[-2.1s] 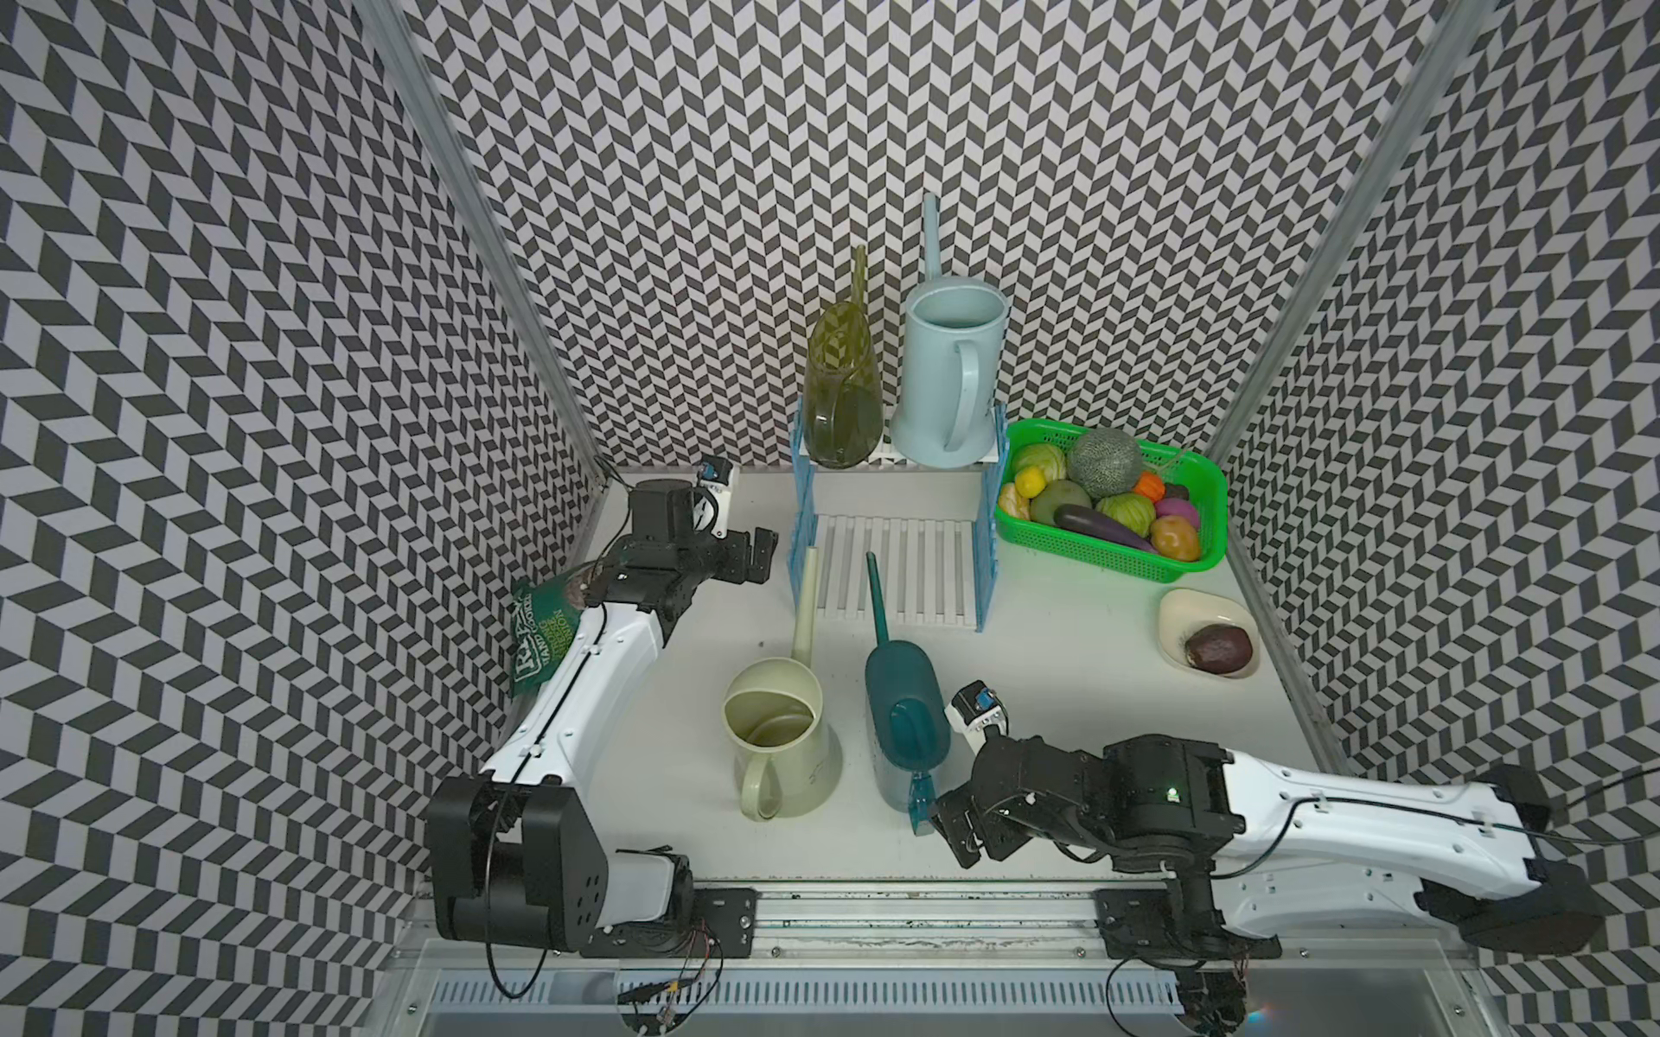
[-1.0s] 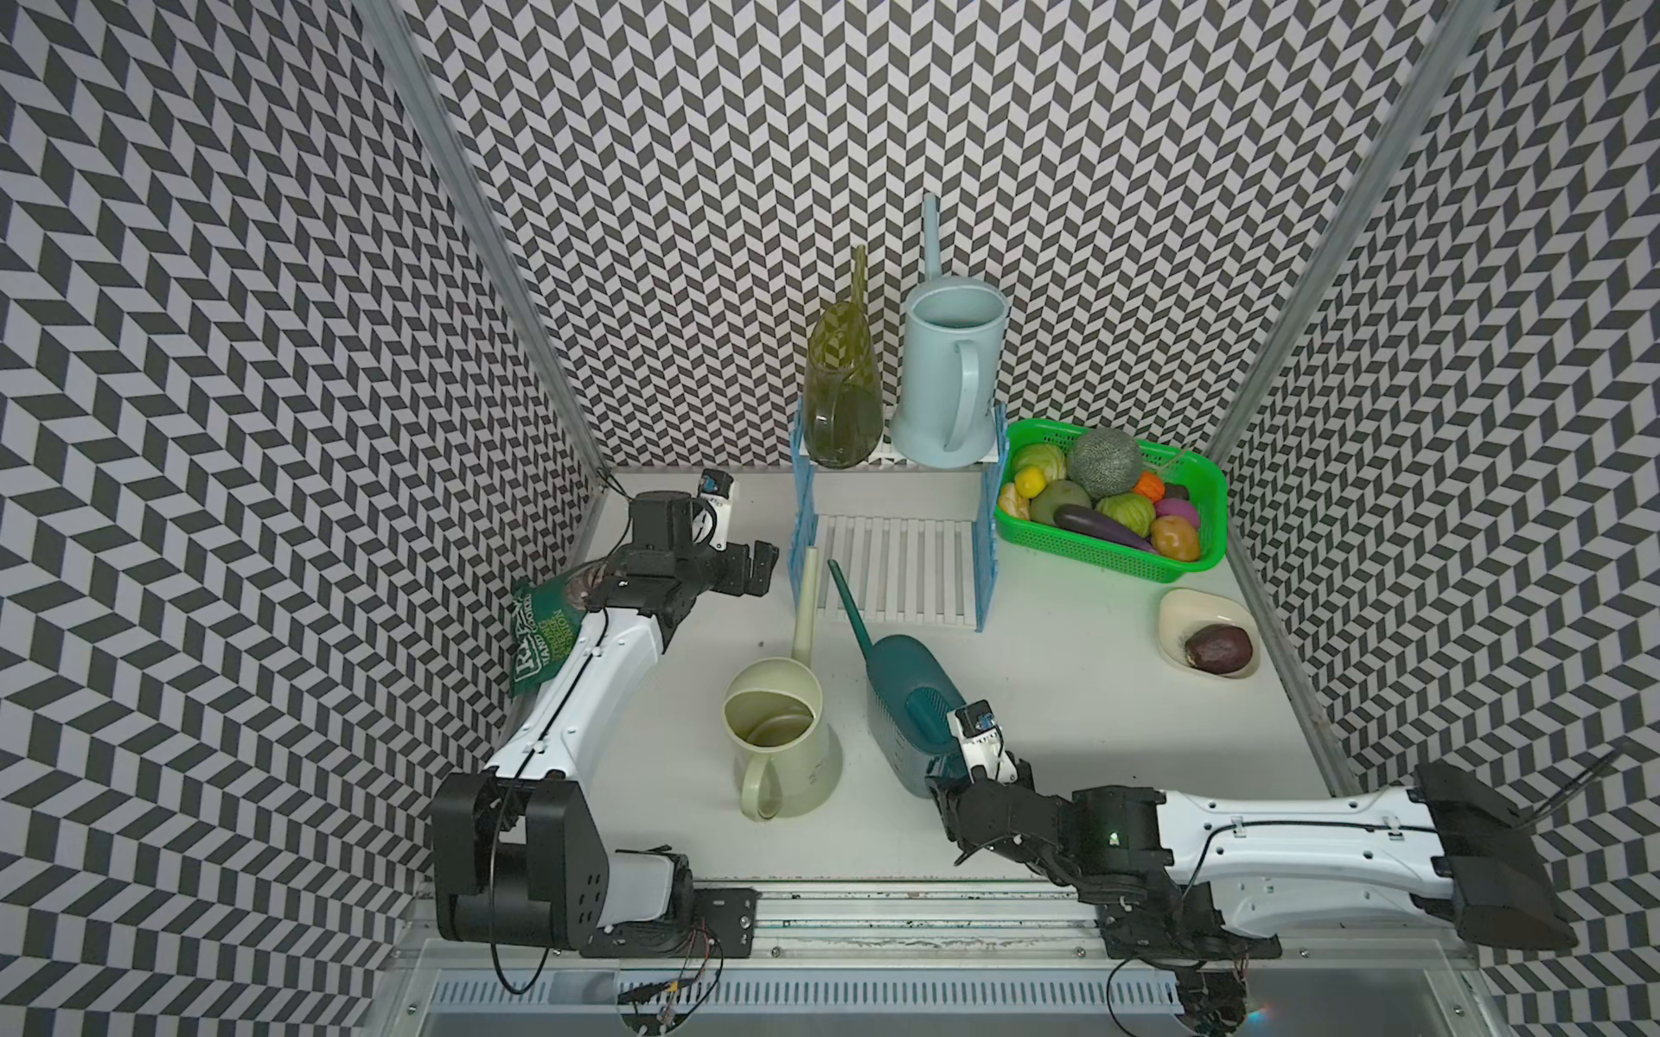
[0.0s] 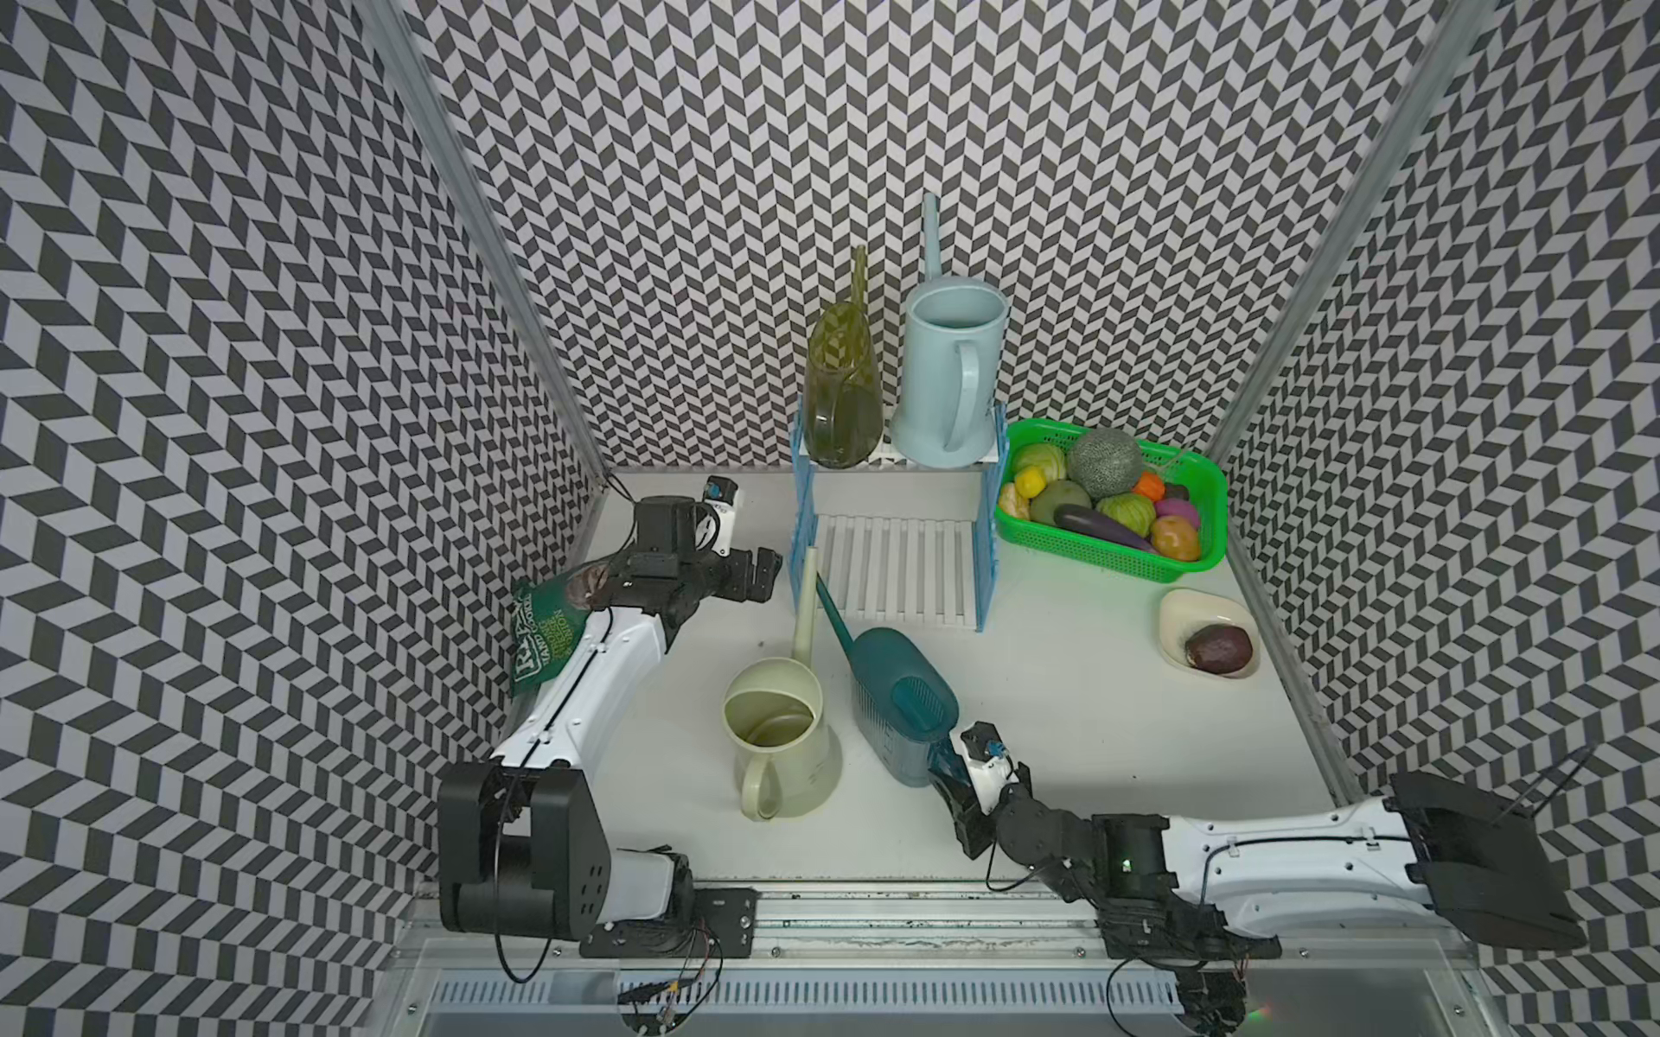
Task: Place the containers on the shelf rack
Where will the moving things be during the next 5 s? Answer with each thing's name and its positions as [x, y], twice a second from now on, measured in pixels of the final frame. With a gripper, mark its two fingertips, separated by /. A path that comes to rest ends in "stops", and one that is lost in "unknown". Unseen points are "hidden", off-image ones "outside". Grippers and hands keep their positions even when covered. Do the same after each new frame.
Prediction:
dark teal watering can: [900, 695] [905, 690] [905, 655] [905, 620] [908, 582] [921, 553] [930, 543] stops
robot's right gripper: [929, 774]/[947, 760] [933, 765]/[946, 755] [927, 739]/[943, 733] [902, 700]/[919, 696] [899, 652]/[915, 650] [910, 610]/[925, 610] [920, 586]/[934, 586] [920, 583]/[934, 583] [914, 583]/[938, 583] [903, 574]/[945, 576] [910, 557]/[971, 562]

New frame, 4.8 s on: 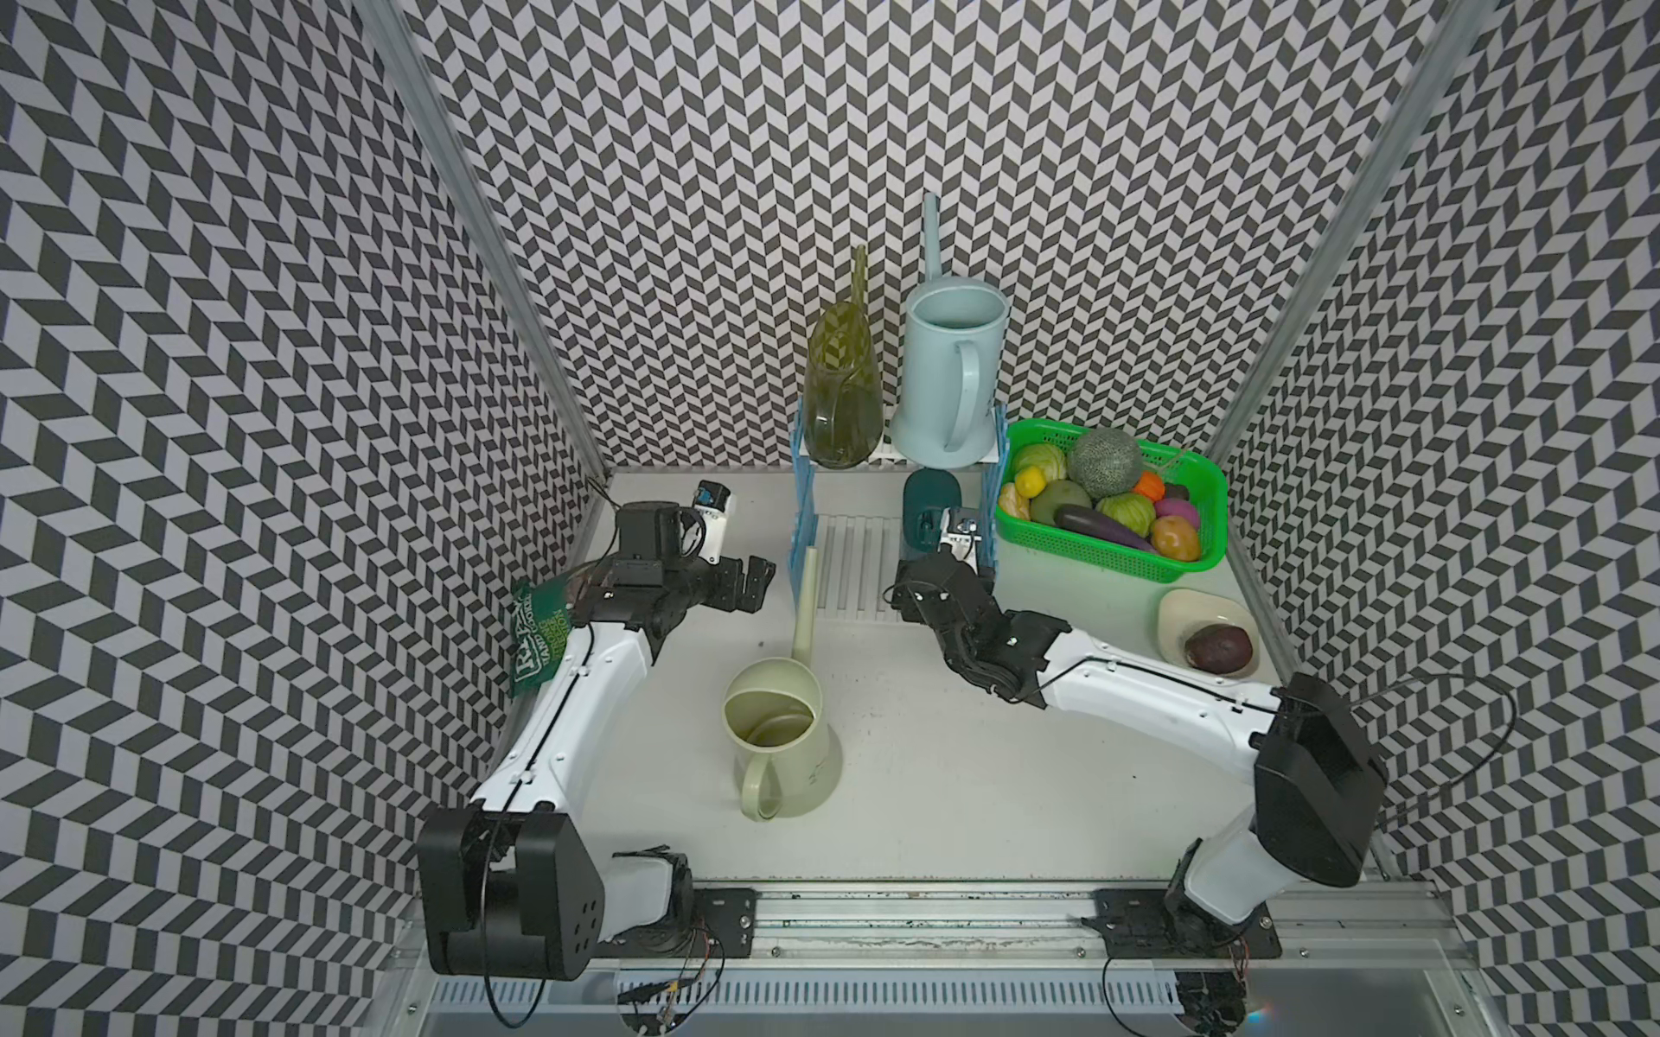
cream watering can: [783, 726] [783, 726] [783, 726] [784, 724] [786, 721] [786, 687] stops
robot's left gripper: [711, 552]/[772, 568] [707, 552]/[767, 584] [703, 614]/[752, 670] [717, 651]/[758, 712] [717, 637]/[761, 693] [717, 604]/[765, 656] [715, 589]/[763, 642] [702, 599]/[752, 654] [699, 613]/[748, 676] [712, 678]/[753, 743] [698, 679]/[738, 733]
robot's right gripper: [904, 560]/[957, 564] [921, 554]/[990, 561] [945, 558]/[1016, 565] [947, 562]/[1018, 569] [949, 562]/[1020, 569] [950, 562]/[1021, 569] [954, 562]/[1025, 569] [954, 561]/[1025, 568] [955, 562]/[1026, 569] [953, 563]/[1024, 569] [945, 571]/[1016, 569]

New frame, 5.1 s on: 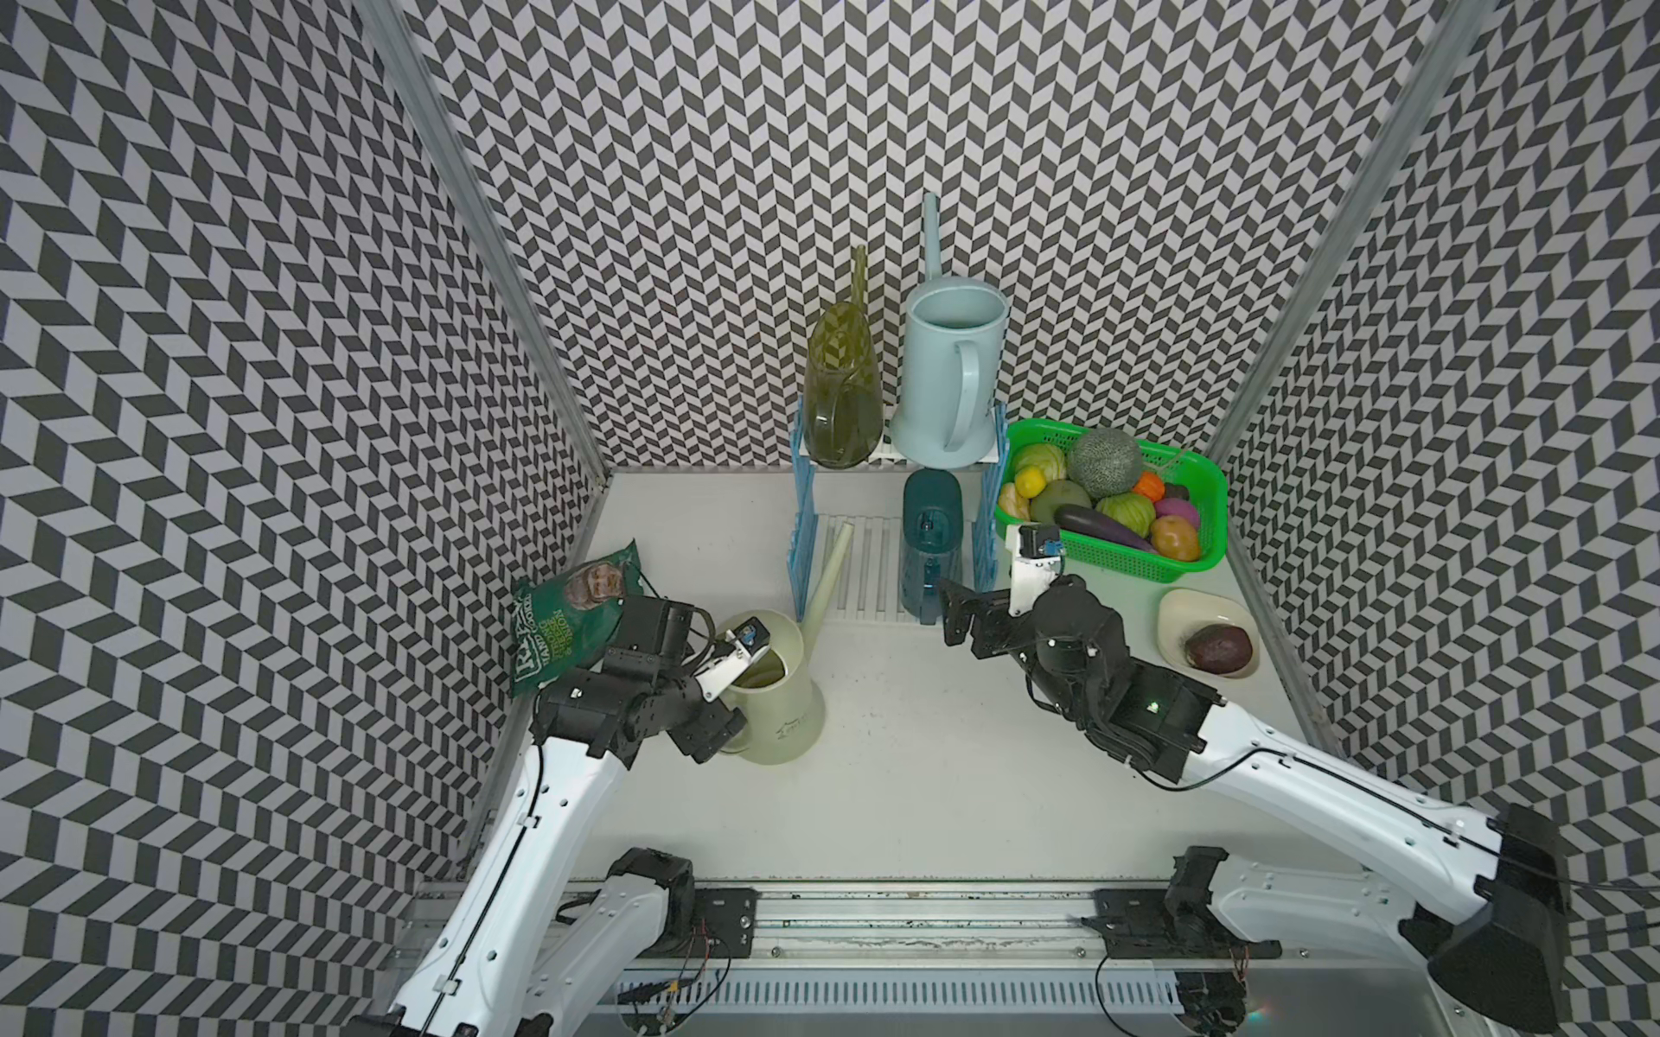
cream watering can: [776, 677] [777, 660] [786, 653] [790, 652] [794, 651] [775, 639] [773, 633] [790, 625] [809, 620] [822, 610] [833, 606]
robot's left gripper: [697, 671]/[736, 721] [713, 657]/[738, 687] [731, 662]/[749, 685] [746, 665]/[756, 678] [742, 666]/[753, 677] [731, 652]/[741, 662] [729, 643]/[740, 652] [747, 640]/[758, 648] [759, 627]/[771, 633] [777, 625]/[790, 629] [794, 622]/[806, 626]
robot's right gripper: [938, 581]/[1007, 570] [938, 600]/[1004, 574] [925, 612]/[986, 580] stops

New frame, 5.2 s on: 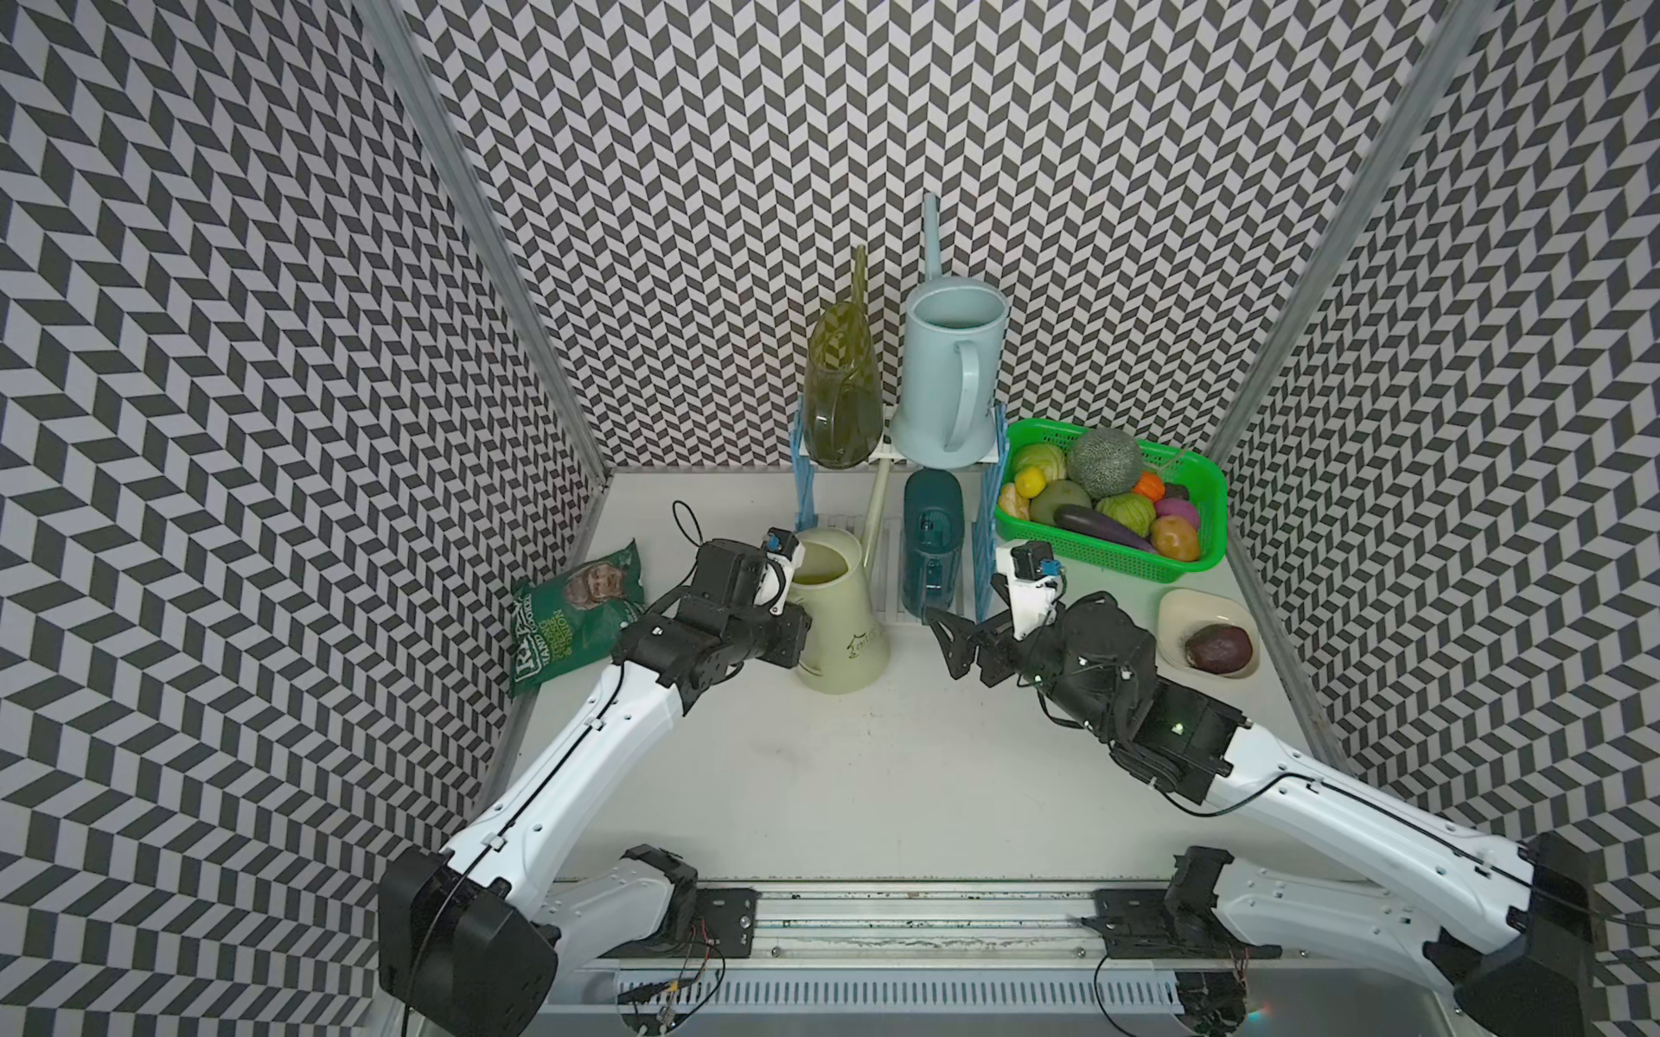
cream watering can: [838, 604] [845, 592] [852, 580] [856, 568] [853, 560] [853, 552] stops
robot's left gripper: [797, 618]/[809, 622] [805, 605]/[817, 608] [817, 594]/[830, 597] [821, 585]/[834, 588] [822, 579]/[835, 582] [833, 578]/[846, 580] [840, 566]/[854, 567] [842, 562]/[855, 564] [835, 571]/[857, 575] [819, 563]/[851, 569] [693, 559]/[766, 565]
robot's right gripper: [927, 611]/[988, 581] [932, 608]/[994, 578] [933, 609]/[996, 580] [918, 625]/[981, 601] [900, 633]/[954, 622] [905, 621]/[960, 617] [918, 621]/[976, 618] [922, 620]/[982, 618] [929, 618]/[990, 616] [946, 610]/[1014, 608] [1046, 578]/[1118, 585]

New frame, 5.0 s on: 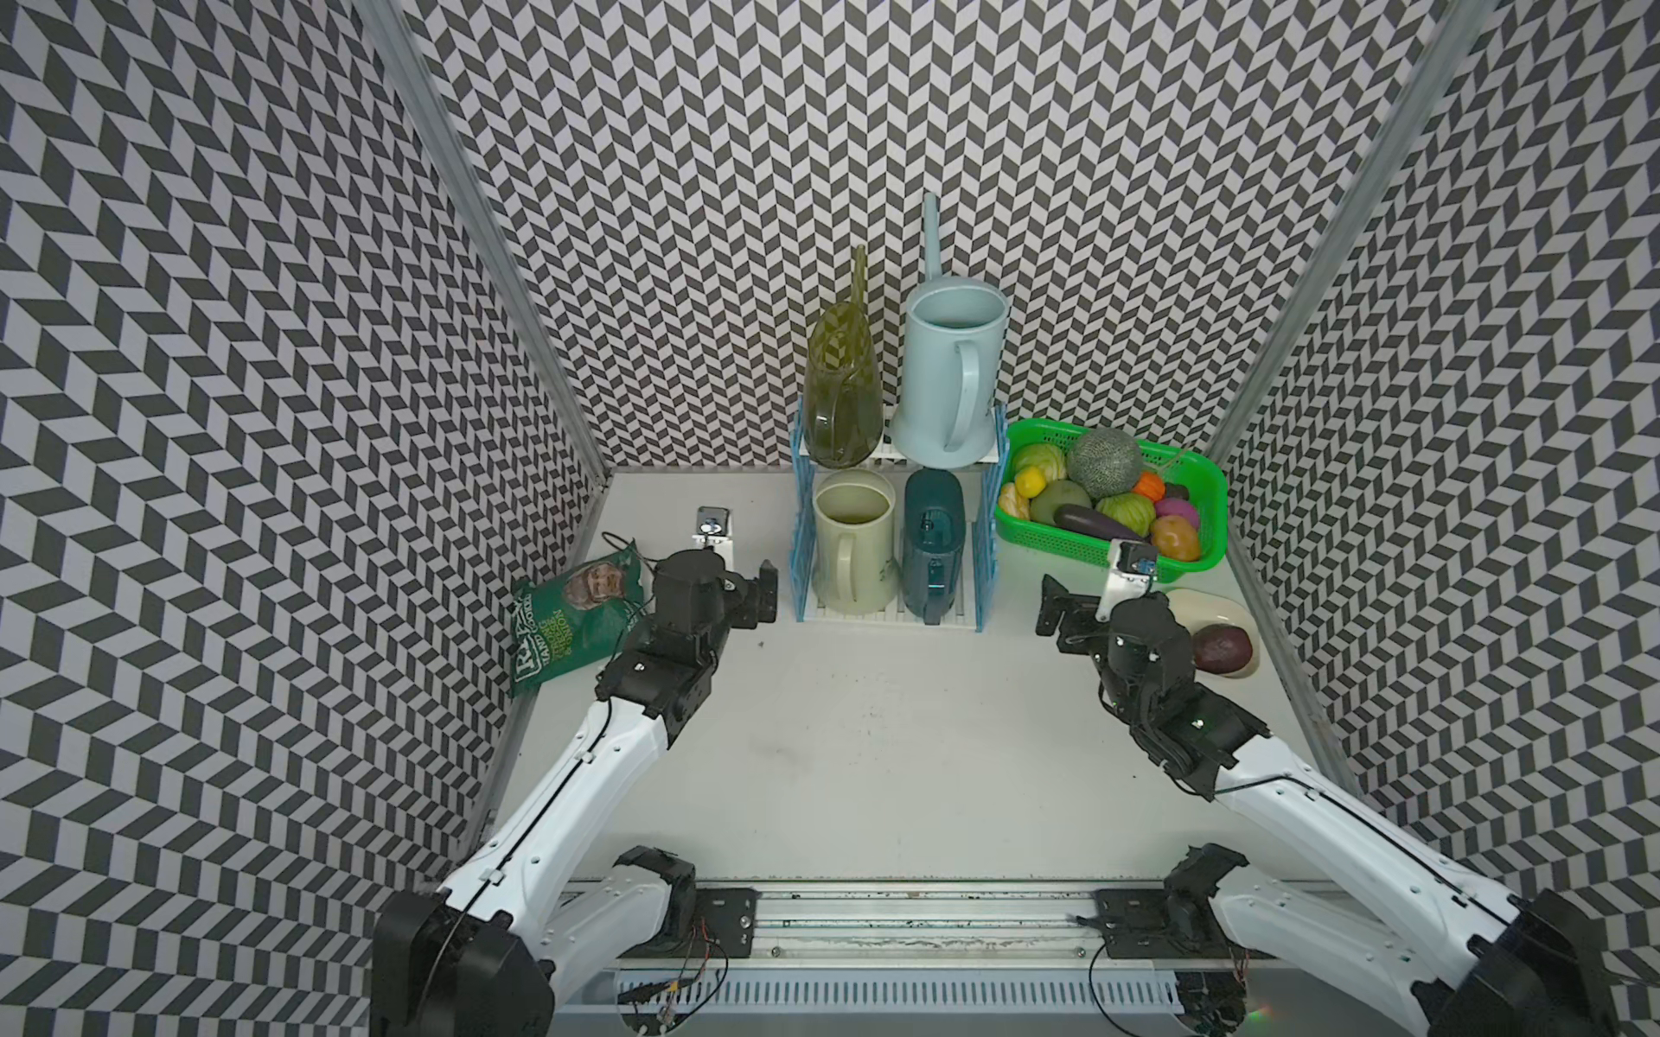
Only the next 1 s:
robot's left gripper: [693, 559]/[766, 565] [673, 612]/[739, 614] [662, 606]/[727, 601]
robot's right gripper: [1046, 578]/[1118, 585] [1113, 630]/[1183, 640] [1097, 607]/[1164, 609]

